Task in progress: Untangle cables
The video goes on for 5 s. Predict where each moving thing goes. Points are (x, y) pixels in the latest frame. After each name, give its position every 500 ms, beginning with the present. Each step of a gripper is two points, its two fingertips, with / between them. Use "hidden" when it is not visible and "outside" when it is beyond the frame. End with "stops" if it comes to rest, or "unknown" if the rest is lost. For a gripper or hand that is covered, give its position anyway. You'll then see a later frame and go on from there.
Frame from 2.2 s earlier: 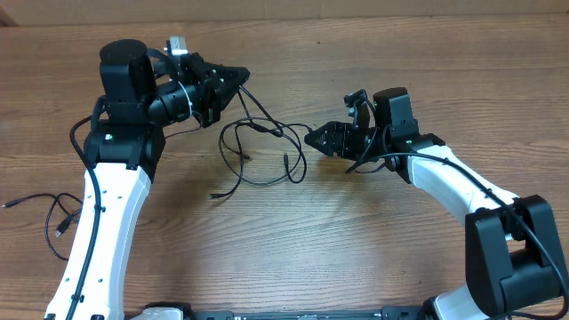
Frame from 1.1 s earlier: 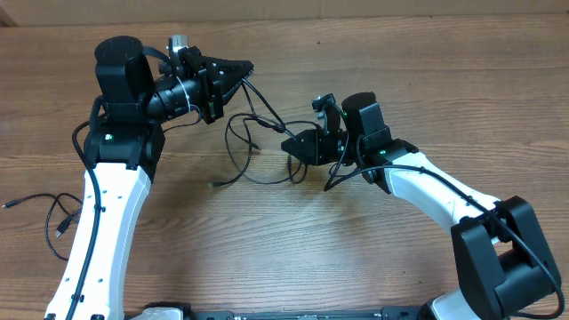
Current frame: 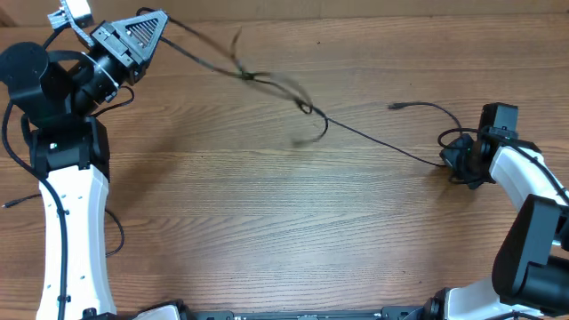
black cable with silver plug: (231, 66) (211, 86) (202, 105) (233, 109) (266, 106) (274, 105) (269, 93) (270, 88) (276, 94) (272, 96) (259, 99)
black cable with black plugs: (373, 127) (338, 146) (310, 156) (310, 156) (317, 150) (317, 147) (318, 147) (323, 147) (328, 147) stops
robot's left gripper: (167, 19)/(167, 19) (114, 22)/(114, 22) (139, 42)/(139, 42) (218, 51)/(218, 51) (257, 41)/(257, 41) (257, 42)/(257, 42) (268, 51)/(268, 51) (279, 74)/(279, 74) (285, 84)/(285, 84) (278, 76)/(278, 76) (245, 71)/(245, 71)
robot's right gripper: (451, 165)/(451, 165) (481, 180)/(481, 180) (462, 169)/(474, 184) (439, 139)/(457, 160) (364, 154)/(383, 160) (303, 162)/(320, 151) (298, 158)/(317, 151) (298, 155)/(317, 155) (307, 137)/(322, 147) (297, 158)/(311, 169) (302, 155)/(314, 165)

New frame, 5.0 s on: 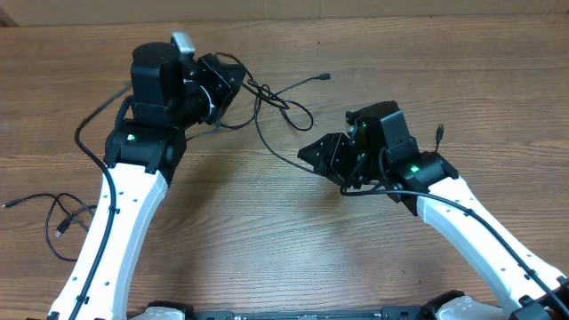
black cable with silver plug: (259, 99) (262, 100) (262, 99) (263, 99) (264, 101) (269, 103) (269, 106) (268, 111) stops
robot's left gripper: (245, 71)/(245, 71) (237, 76)/(237, 76) (233, 66)/(233, 66) (238, 67)/(238, 67) (250, 72)/(250, 72) (259, 77)/(259, 77) (264, 80)/(264, 80) (269, 83)/(269, 82) (272, 84)/(272, 84) (309, 90)/(309, 89) (302, 78)/(302, 78)
robot's right gripper: (302, 155)/(314, 165) (272, 146)/(292, 147) (258, 136)/(279, 135) (270, 113)/(280, 130) (277, 101)/(276, 125) (283, 89)/(278, 114) (273, 90)/(270, 105) (265, 97)/(264, 102) (260, 101)/(258, 112) (257, 101)/(256, 106) (262, 116)/(262, 116)

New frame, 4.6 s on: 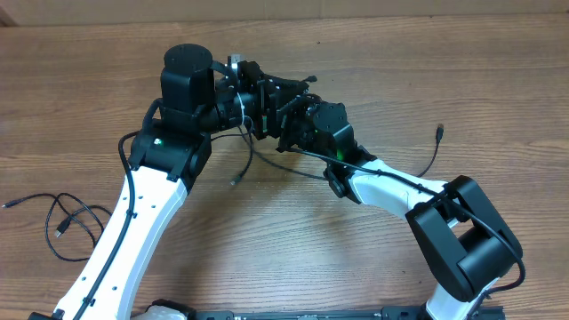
black cable with silver plug: (270, 116) (269, 114) (213, 101) (213, 106) (214, 111) (230, 121) (241, 124) (231, 106) (220, 86) (219, 76) (234, 80)
black cable with black plugs: (327, 149) (330, 151) (303, 158) (301, 156) (300, 155) (308, 157) (313, 157) (312, 154) (312, 150) (310, 147) (307, 147)
robot's left gripper: (310, 90)/(310, 90) (286, 67)/(286, 67) (160, 42)/(160, 41) (166, 47)/(166, 47) (186, 60)/(186, 60) (226, 76)/(226, 76) (247, 82)/(247, 82) (232, 56)/(232, 56) (200, 68)/(200, 67) outside outside
robot's right gripper: (256, 102)/(256, 103) (270, 122)/(270, 122) (322, 146)/(322, 146) (325, 139)/(333, 150) (257, 130)/(265, 147) (259, 113)/(262, 131) (259, 128)/(259, 128) (277, 170)/(277, 170) (331, 162)/(331, 162) (390, 166)/(390, 166) (319, 141)/(338, 149)

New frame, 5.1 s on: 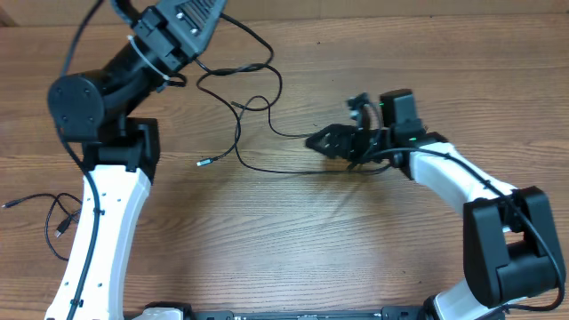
black cable with silver plug: (237, 81) (241, 80) (251, 76) (225, 79) (189, 83) (177, 131) (156, 139) (129, 118) (89, 87) (72, 95) (79, 101)
black cable with black plugs: (307, 147) (310, 149) (315, 149) (323, 152) (332, 156) (341, 149) (347, 139) (352, 143) (350, 146) stops
robot's left gripper: outside outside outside outside outside (122, 59)/(122, 59) (111, 85)/(111, 85) (128, 41)/(128, 41) outside (83, 87)/(84, 86) (99, 88)/(117, 59)
robot's right gripper: (306, 145)/(326, 147) (244, 178)/(264, 157) (230, 161)/(251, 144) (249, 185)/(249, 185) (313, 190)/(313, 190) (346, 167)/(346, 167) (365, 102)/(365, 102) (373, 139)/(389, 149) (347, 149)/(378, 164) (321, 156)/(353, 164) (317, 157)/(350, 164)

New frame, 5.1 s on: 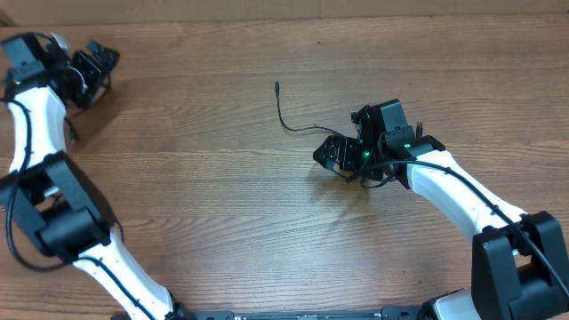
black cable with black plugs: (349, 149) (348, 149) (347, 149) (347, 149) (347, 149) (339, 151) (280, 153) (219, 140) (158, 127) (161, 122) (160, 117)
robot's left gripper: (94, 76)/(113, 46) (92, 43)/(119, 12) (166, 67)/(198, 41) (250, 98)/(288, 81) (325, 164)/(366, 148) (321, 177)/(322, 177) (202, 156)/(202, 156) (119, 143)/(119, 143) (119, 114)/(119, 114) (140, 91)/(140, 91) (165, 91)/(165, 91)
robot's right gripper: (317, 157)/(350, 163) (317, 156)/(351, 163) (324, 141)/(357, 149) (404, 122)/(441, 145) (442, 139)/(478, 169) stops

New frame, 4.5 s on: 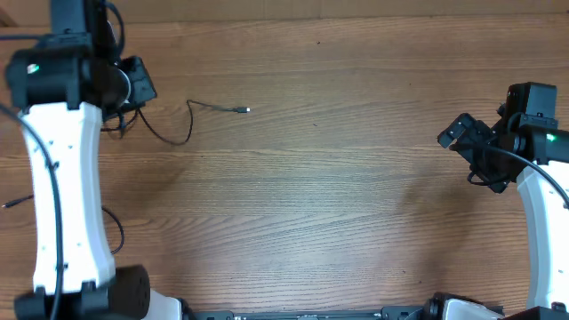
black cable with black plugs: (161, 122) (160, 117) (159, 112) (158, 111) (156, 127) (190, 143) (204, 144) (190, 130) (178, 112) (172, 108) (181, 110)
robot's left gripper: (140, 91)/(140, 91) (165, 91)/(165, 91) (122, 93)/(123, 93) (104, 88)/(104, 88) (114, 77)/(114, 77) (198, 78)/(198, 79) (185, 124)/(185, 124) (156, 115)/(157, 115) (124, 50)/(124, 50) (131, 10)/(131, 10) (157, 66)/(167, 66)

